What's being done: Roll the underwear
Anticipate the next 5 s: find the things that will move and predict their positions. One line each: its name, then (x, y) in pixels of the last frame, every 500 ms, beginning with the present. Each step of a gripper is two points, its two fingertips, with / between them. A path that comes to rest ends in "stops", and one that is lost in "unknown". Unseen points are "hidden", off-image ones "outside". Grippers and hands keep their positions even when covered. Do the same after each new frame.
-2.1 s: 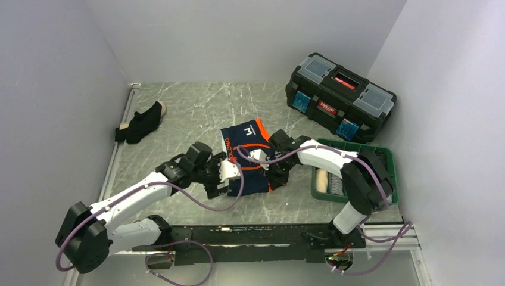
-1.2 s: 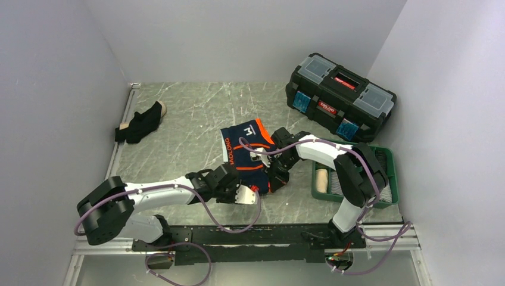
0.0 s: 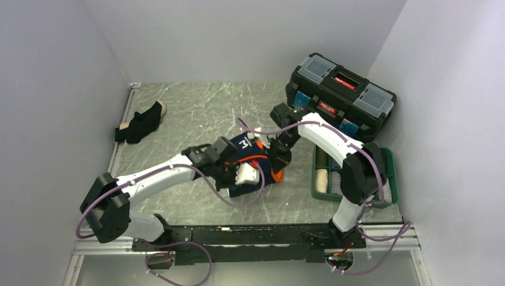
navy underwear with orange waistband: (250, 164) (245, 156) stops
robot's left gripper: (236, 188)/(236, 188) (222, 147)/(222, 147) (220, 148)/(220, 148) (220, 146)/(220, 146) (218, 145)/(218, 145) (215, 140)/(218, 144) (206, 125)/(219, 137) (222, 142)/(227, 151) (227, 157)/(233, 159) (227, 157)/(233, 159) (226, 151)/(232, 154)
robot's right gripper: (275, 172)/(275, 172) (261, 136)/(261, 136) (258, 136)/(258, 136) (258, 134)/(258, 134) (255, 129)/(255, 128) (255, 132)/(259, 125) (261, 130)/(267, 121) (260, 155)/(264, 149) (269, 161)/(273, 160) (272, 157)/(276, 154) (264, 152)/(266, 148)

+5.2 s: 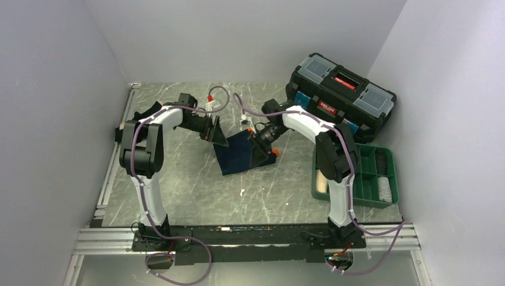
navy underwear with orange waistband: (245, 152) (245, 153) (245, 153) (245, 153) (245, 153) (245, 154) (245, 154) (251, 163) (261, 174) stops
robot's left gripper: (223, 143)/(229, 145) (221, 145)/(228, 144) (221, 145)/(228, 143) (220, 144)/(227, 143) (216, 135)/(223, 138) (188, 135)/(198, 136) (179, 139)/(189, 139) (175, 140)/(187, 143) stops
robot's right gripper: (251, 167)/(251, 162) (232, 167)/(233, 162) (233, 177)/(234, 173) (232, 167)/(233, 160) (249, 155)/(253, 146) (230, 163)/(234, 154) (226, 174)/(229, 166) (254, 197)/(254, 187) (277, 189)/(277, 175) (275, 164)/(282, 155) (269, 164)/(276, 156)

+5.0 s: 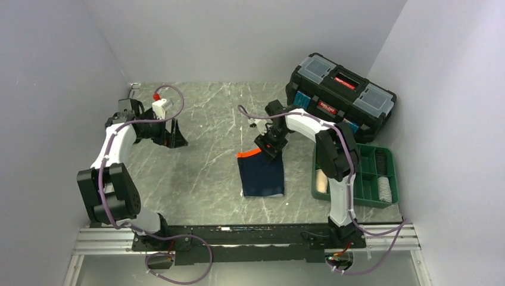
navy underwear with orange waistband: (261, 172) (254, 165) (239, 164) stops
robot's left gripper: (174, 138)/(187, 143) (164, 140)/(181, 149) (155, 144)/(174, 153) (185, 148)/(198, 163) (227, 167)/(228, 188) (228, 175)/(227, 190) (228, 178)/(227, 190) (228, 185)/(228, 185) (224, 186)/(224, 186) (222, 180)/(222, 180) (221, 181)/(221, 181)
robot's right gripper: (268, 162)/(275, 154) (240, 151)/(244, 140) (226, 167)/(227, 153) (251, 160)/(255, 145) (279, 156)/(286, 145) (278, 159)/(285, 149) (278, 159)/(284, 149) (277, 164)/(283, 154) (278, 168)/(283, 157) (270, 175)/(274, 162) (264, 186)/(264, 173)

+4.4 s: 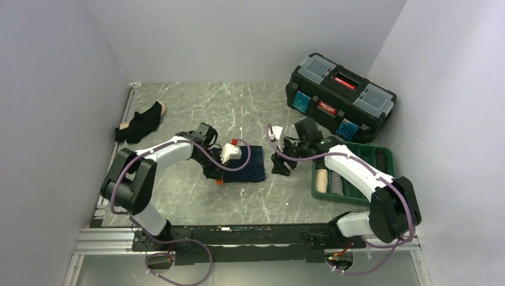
navy underwear with orange waistband: (239, 164) (240, 165) (241, 165) (241, 167) (241, 170) (246, 186) (237, 178) stops
robot's left gripper: (222, 180)/(222, 180) (221, 181)/(221, 181) (221, 182)/(221, 182) (221, 182)/(221, 182) (220, 184)/(220, 184) (219, 198)/(219, 198) (221, 175)/(221, 175) (222, 172)/(222, 172) stops
robot's right gripper: (272, 172)/(276, 159) (264, 185)/(264, 172) (261, 186)/(260, 175) (260, 182)/(260, 178) (261, 187)/(261, 186) (264, 198)/(264, 198) (262, 173)/(262, 173) (263, 173)/(263, 173) (263, 172)/(264, 169) (264, 166)/(265, 160) (257, 173)/(257, 170)

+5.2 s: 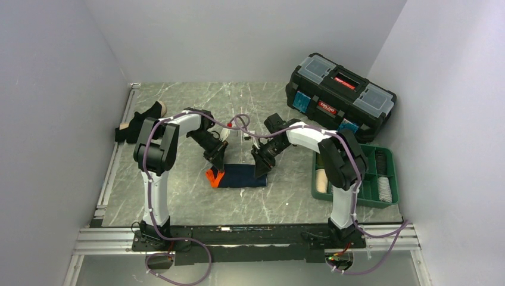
navy underwear with orange waistband: (237, 176) (237, 175) (237, 174) (237, 173) (237, 173) (237, 173) (236, 166) (240, 156) (247, 149) stops
robot's left gripper: (224, 171)/(224, 171) (223, 170)/(224, 170) (219, 162)/(227, 165) (219, 161)/(224, 167) (223, 176)/(227, 177) (223, 176)/(229, 175) (221, 167)/(229, 169) (226, 150)/(235, 157) (240, 139)/(246, 154) (232, 119)/(243, 134) (204, 129)/(217, 138)
robot's right gripper: (255, 177)/(255, 174) (254, 174)/(255, 172) (254, 173)/(255, 171) (254, 173)/(255, 171) (255, 173)/(256, 171) (255, 173)/(258, 169) (262, 166)/(264, 159) (274, 167)/(277, 159) (279, 166)/(283, 157) (276, 157)/(281, 150) (273, 149)/(276, 147)

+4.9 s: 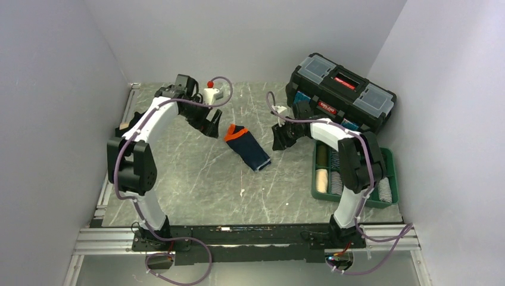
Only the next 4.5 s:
robot's left gripper: (205, 126)/(218, 136) (192, 128)/(207, 136) (181, 137)/(196, 144) (192, 134)/(206, 149) (190, 129)/(205, 143) (177, 132)/(195, 142) (175, 139)/(193, 149) stops
robot's right gripper: (273, 149)/(277, 146) (265, 159)/(268, 157) (256, 177)/(259, 171) (264, 160)/(274, 144) (267, 149)/(282, 134) (254, 159)/(263, 138) (248, 181)/(247, 161) (249, 177)/(248, 163) (250, 174)/(249, 166) (250, 174)/(250, 173)

